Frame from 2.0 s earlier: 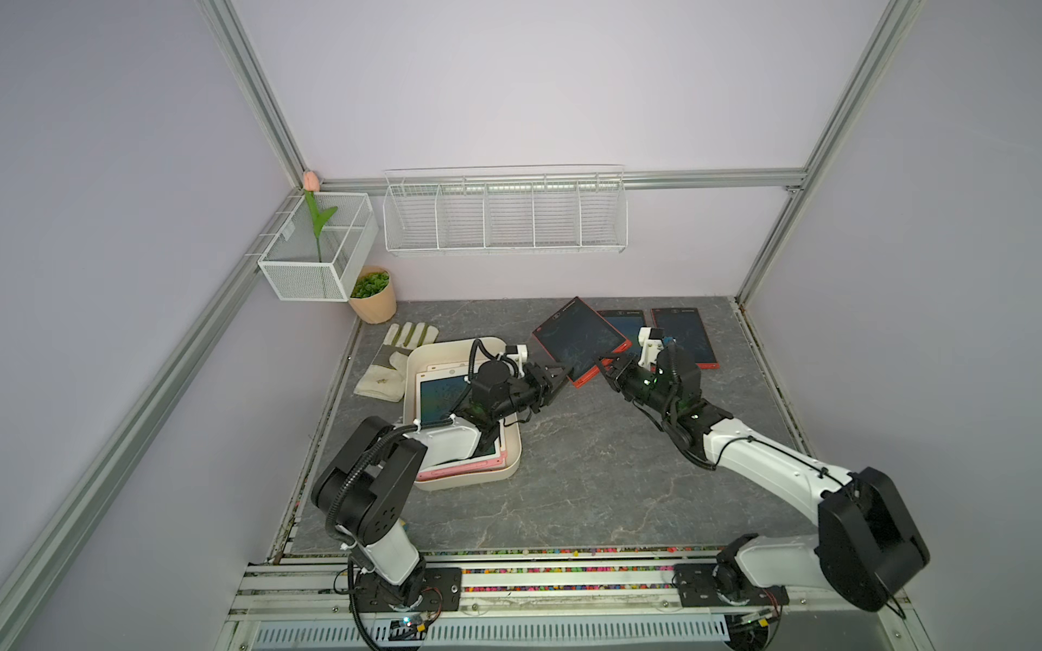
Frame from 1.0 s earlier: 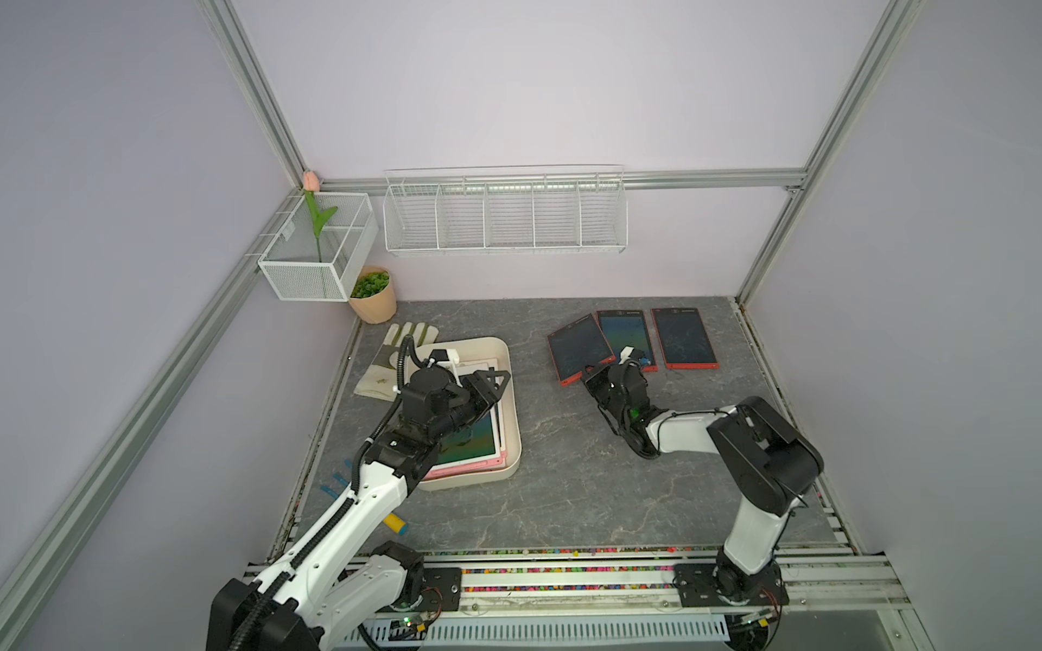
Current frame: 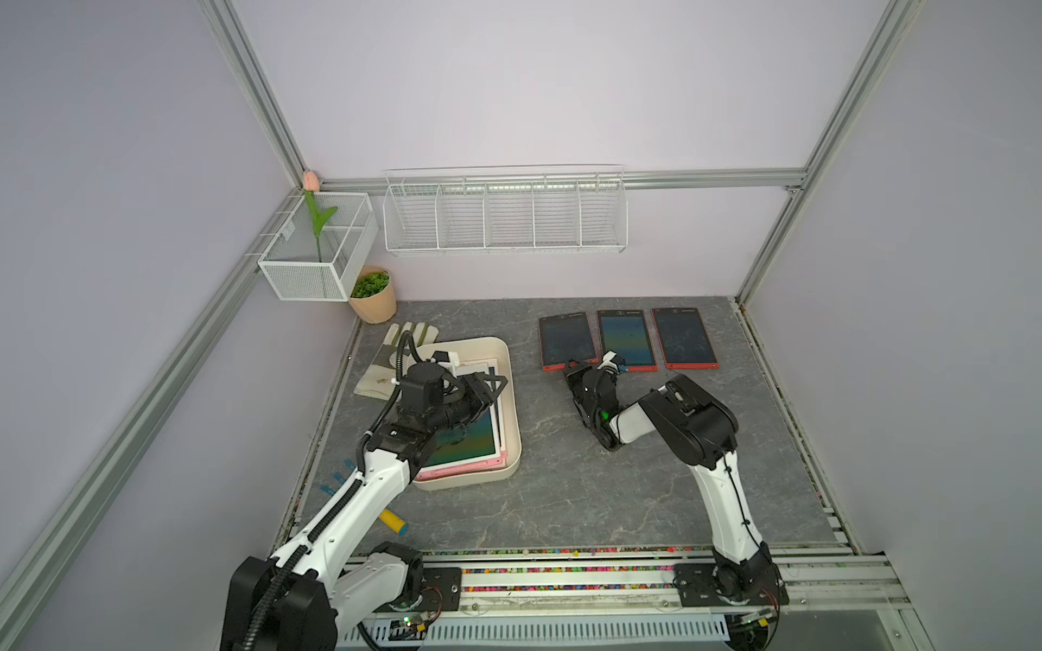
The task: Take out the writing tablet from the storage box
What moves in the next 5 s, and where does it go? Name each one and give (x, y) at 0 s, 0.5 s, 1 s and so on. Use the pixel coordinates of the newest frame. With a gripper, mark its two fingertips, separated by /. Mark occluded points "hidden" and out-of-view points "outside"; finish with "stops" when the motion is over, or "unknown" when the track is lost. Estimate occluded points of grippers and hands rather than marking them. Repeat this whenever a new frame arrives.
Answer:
robot's left gripper: (496, 392)/(505, 380) (494, 391)/(503, 380) (492, 390)/(501, 379) (490, 390)/(498, 379) (488, 389)/(495, 378) (487, 391)/(494, 379) (447, 404)/(459, 389) (419, 414)/(437, 401) (411, 421)/(430, 410) (411, 426)/(431, 416) (412, 432)/(432, 422)
robot's right gripper: (568, 356)/(569, 360) (563, 349)/(565, 361) (557, 349)/(561, 366) (555, 354)/(559, 374) (555, 355)/(560, 376) (554, 356)/(560, 376) (548, 386)/(561, 405) (538, 389)/(557, 398) (525, 392)/(546, 396) (517, 398)/(537, 402) (512, 404)/(531, 406)

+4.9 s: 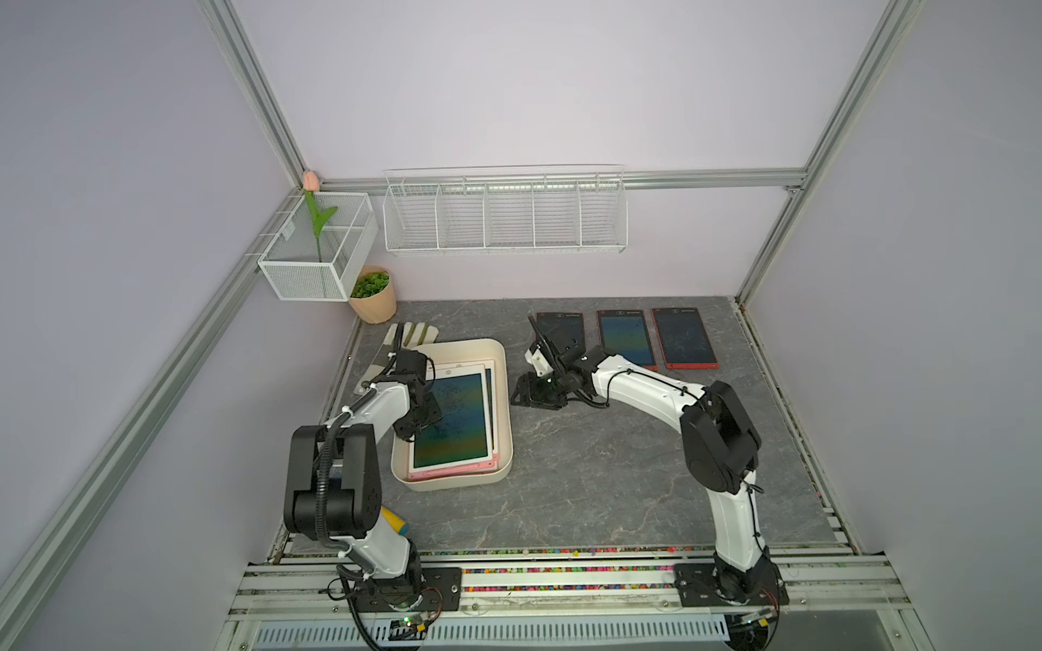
white and pink writing tablet: (451, 420) (449, 422) (449, 422) (454, 417) (458, 413) (461, 410) (461, 410) (460, 410) (461, 408) (465, 403) (470, 399)
white and pink writing tablet: (454, 422) (453, 423) (453, 423) (456, 419) (459, 414) (461, 412) (461, 412) (460, 412) (460, 410) (463, 406) (465, 403)
robot's left gripper: (413, 431)/(433, 421) (410, 429)/(430, 419) (410, 427)/(430, 418) (408, 420)/(429, 410) (411, 401)/(432, 390) (420, 397)/(440, 386) (423, 402)/(443, 391) (419, 404)/(439, 394) (420, 406)/(439, 397) (427, 395)/(442, 388) (433, 388)/(444, 383)
robot's right gripper: (511, 402)/(530, 404) (507, 404)/(526, 406) (500, 408)/(518, 408) (504, 413)/(509, 413) stops

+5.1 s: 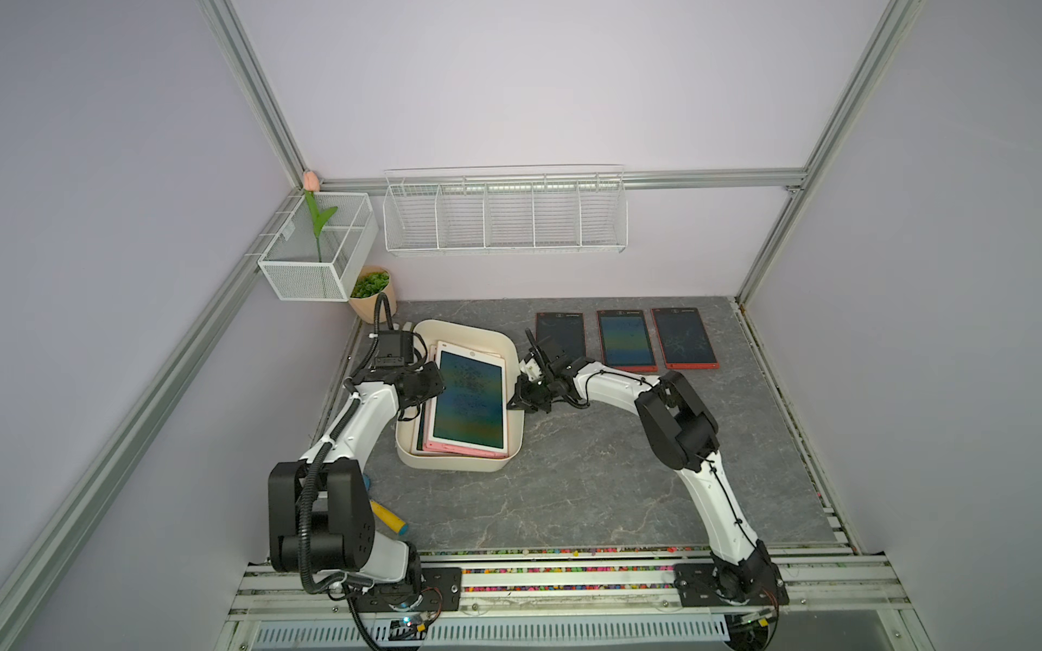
white and pink writing tablet: (471, 399) (474, 394) (472, 394) (472, 393) (471, 392) (471, 391) (467, 389) (456, 387) (453, 383) (455, 368) (470, 352)
robot's left gripper: (434, 388)/(444, 383) (449, 393)/(458, 388) (451, 393)/(457, 389) (455, 387)/(457, 386) (455, 387)/(456, 386) (455, 386)/(456, 385) (452, 385)/(453, 384) (442, 383)/(443, 382) (439, 379)/(441, 378) (441, 367)/(442, 366) (453, 346)/(454, 345)
robot's right gripper: (507, 408)/(508, 408) (506, 407)/(508, 408) (505, 406)/(508, 407) (498, 402)/(510, 407) (499, 399)/(512, 405) (505, 389)/(520, 396) (516, 380)/(531, 386) (523, 372)/(539, 378) (529, 377)/(545, 383) (536, 400)/(551, 405) (546, 408)/(559, 414)

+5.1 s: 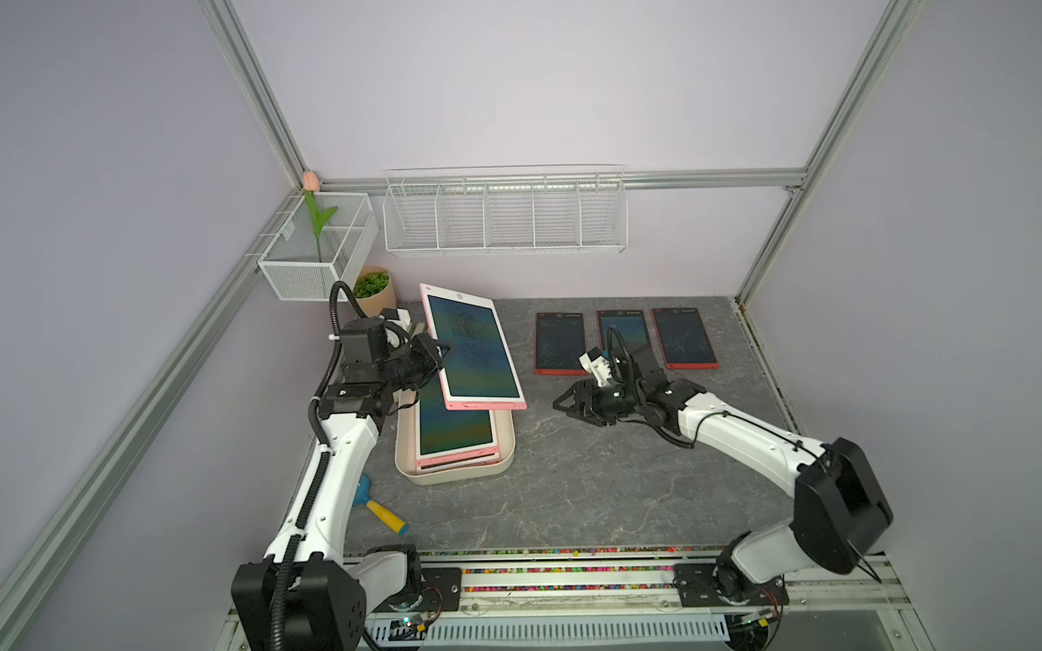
white and pink writing tablet: (474, 348) (515, 358) (543, 368) (568, 379) (575, 376) (581, 374) (594, 374) (605, 375) (617, 378) (640, 378) (685, 389)
robot's left gripper: (453, 347)/(454, 346) (495, 357)/(496, 356) (537, 379)/(538, 378) (550, 377)/(551, 376) (556, 374)/(556, 373) (561, 374)/(561, 373) (571, 376)/(572, 374) (585, 381)/(585, 379) (594, 380)/(594, 378) (603, 400)/(610, 389) (577, 375)/(587, 365)
robot's right gripper: (554, 405)/(566, 412) (590, 421)/(602, 432) (610, 438)/(620, 451) (607, 435)/(616, 448) (604, 422)/(611, 432) (605, 415)/(610, 423) (612, 407)/(616, 415) (618, 407)/(621, 413) (628, 402)/(629, 405) (646, 401)/(647, 404) (686, 408)/(687, 412)

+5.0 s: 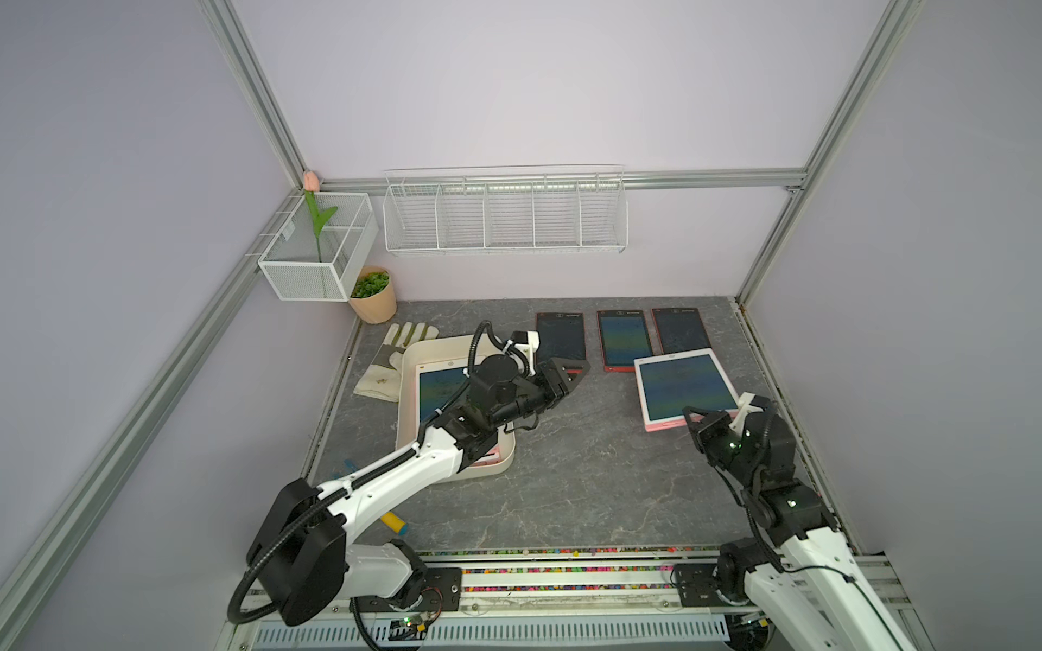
white and pink writing tablet: (685, 389) (711, 409) (707, 416) (707, 420) (710, 420) (714, 421) (713, 426) (712, 426) (704, 425) stops
robot's left gripper: (577, 375)/(587, 365) (531, 379)/(544, 369) (529, 384)/(542, 373) (530, 386)/(543, 376) (530, 388)/(543, 378) (530, 390)/(543, 380) (530, 389)/(542, 379) (528, 389)/(541, 379) (527, 388)/(540, 378) (502, 388)/(515, 377) (443, 408)/(460, 393)
robot's right gripper: (686, 408)/(687, 412) (715, 428)/(716, 432) (719, 432)/(719, 436) (719, 440)/(719, 444) (721, 442)/(722, 446) (728, 442)/(729, 447) (726, 453)/(727, 463) (726, 457)/(728, 470) (725, 458)/(728, 474) (725, 457)/(728, 475) (715, 436)/(727, 456)

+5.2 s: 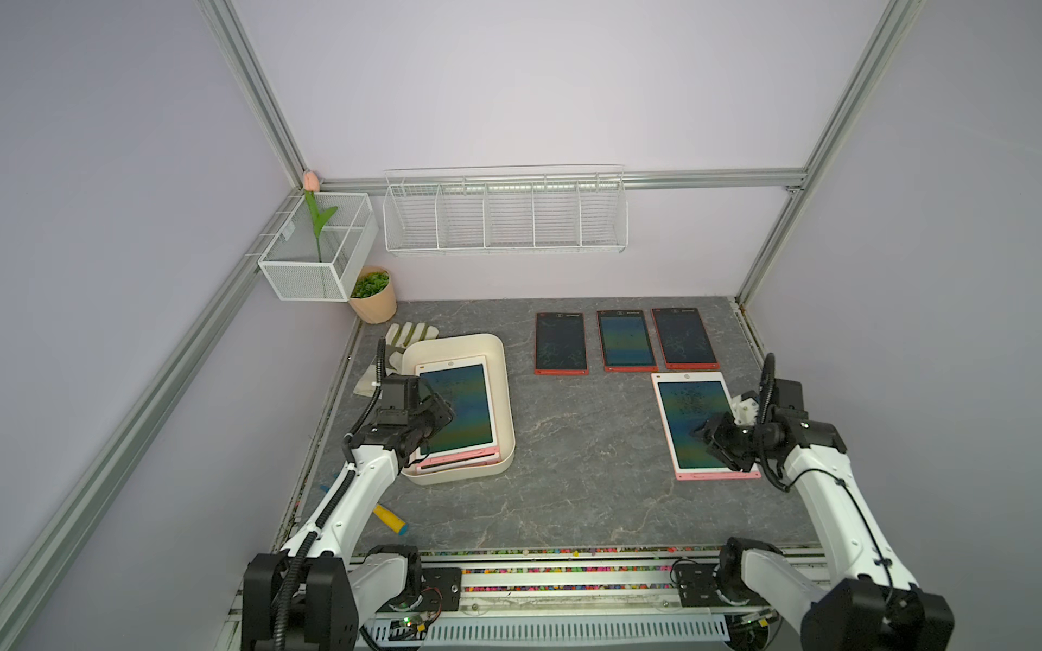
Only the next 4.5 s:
robot's left gripper: (432, 421)/(450, 405) (413, 416)/(434, 402) (411, 418)/(432, 406) stops
robot's right gripper: (691, 434)/(707, 449) (603, 418)/(625, 423) (539, 405)/(560, 407) (521, 400)/(541, 402) (511, 401)/(530, 403) (502, 401)/(521, 403) stops

